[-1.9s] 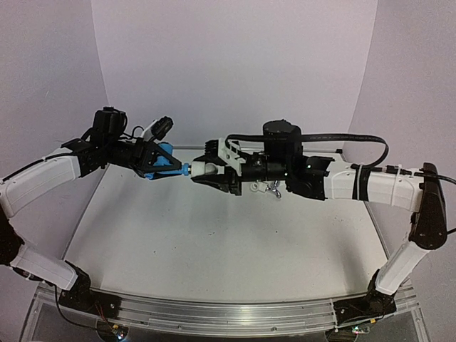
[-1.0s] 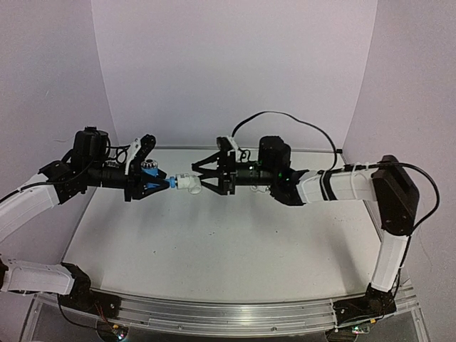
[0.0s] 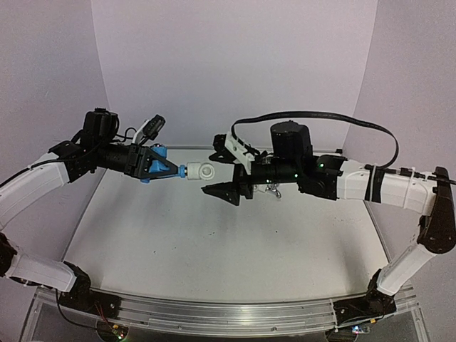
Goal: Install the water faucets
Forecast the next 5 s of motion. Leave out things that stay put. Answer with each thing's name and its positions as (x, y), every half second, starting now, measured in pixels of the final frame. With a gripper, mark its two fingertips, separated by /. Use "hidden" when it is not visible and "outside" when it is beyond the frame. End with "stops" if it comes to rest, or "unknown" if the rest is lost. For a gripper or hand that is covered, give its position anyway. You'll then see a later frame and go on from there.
blue plastic faucet: (160, 166) (161, 167) (153, 169) (142, 165) (158, 158) (165, 157) (165, 159) (165, 163) (165, 167) (169, 167) (168, 174)
white elbow pipe fitting: (200, 171) (200, 170) (192, 171) (183, 165) (197, 163) (204, 163) (204, 165) (203, 168) (202, 170) (207, 172) (203, 177)
left gripper: (178, 171)/(177, 167) (179, 173)/(177, 169) (171, 175)/(169, 169) (161, 172)/(160, 162) (177, 165)/(175, 159) (183, 163)/(182, 159) (183, 166)/(181, 163) (183, 170)/(181, 167) (183, 174)/(181, 170) (186, 173)/(185, 170) (185, 181)/(182, 172)
right gripper: (201, 188)/(209, 157) (192, 179)/(197, 163) (193, 174)/(192, 169) (218, 169)/(213, 162) (210, 175)/(215, 153) (201, 177)/(210, 157) (204, 169)/(210, 155) (209, 159)/(212, 149) (214, 151)/(213, 145) (203, 178)/(209, 162) (207, 183)/(199, 172)

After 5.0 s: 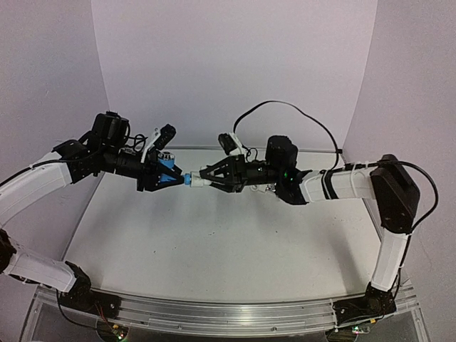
blue plastic faucet: (168, 174) (173, 179) (173, 176) (172, 175) (169, 171) (169, 163) (169, 161) (170, 164) (171, 167) (170, 168) (166, 169)
white elbow pipe fitting: (203, 177) (206, 184) (208, 182) (209, 183) (205, 177) (204, 161) (205, 157) (207, 162) (209, 168) (208, 171) (203, 172)
left gripper: (185, 181)/(182, 172) (188, 186)/(186, 178) (190, 182)/(189, 179) (190, 180)/(188, 177) (186, 176)/(184, 171) (184, 170)/(180, 160) (184, 169)/(180, 160) (186, 172)/(183, 164) (187, 175)/(186, 169) (186, 176)/(185, 171) (183, 176)/(182, 171)
right gripper: (207, 183)/(199, 172) (211, 184)/(208, 172) (218, 178)/(219, 163) (206, 197)/(213, 171) (199, 188)/(205, 173) (204, 172)/(207, 159) (210, 168)/(215, 151) (207, 171)/(211, 154) (204, 174)/(208, 158) (204, 178)/(210, 161) (207, 183)/(217, 164)

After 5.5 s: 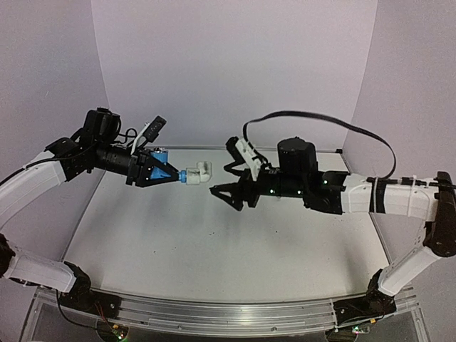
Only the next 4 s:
blue plastic faucet: (162, 170) (164, 170) (166, 170) (161, 178) (158, 169) (170, 169) (206, 194) (217, 207) (216, 207)
white elbow pipe fitting: (199, 174) (201, 177) (203, 180) (198, 189) (194, 177) (199, 176) (229, 199) (239, 201) (237, 199)
left gripper: (180, 177)/(178, 172) (182, 176)/(180, 172) (184, 175)/(183, 172) (179, 184)/(177, 178) (176, 177)/(175, 169) (185, 175)/(184, 171) (216, 196)/(219, 190) (200, 188)/(215, 176) (144, 98)/(145, 92)
right gripper: (209, 189)/(224, 167) (203, 188)/(213, 166) (196, 188)/(202, 164) (192, 199)/(195, 179) (198, 188)/(205, 173) (230, 184)/(230, 179) (269, 187)/(266, 182) (286, 174)/(284, 169) (327, 123)/(328, 117)

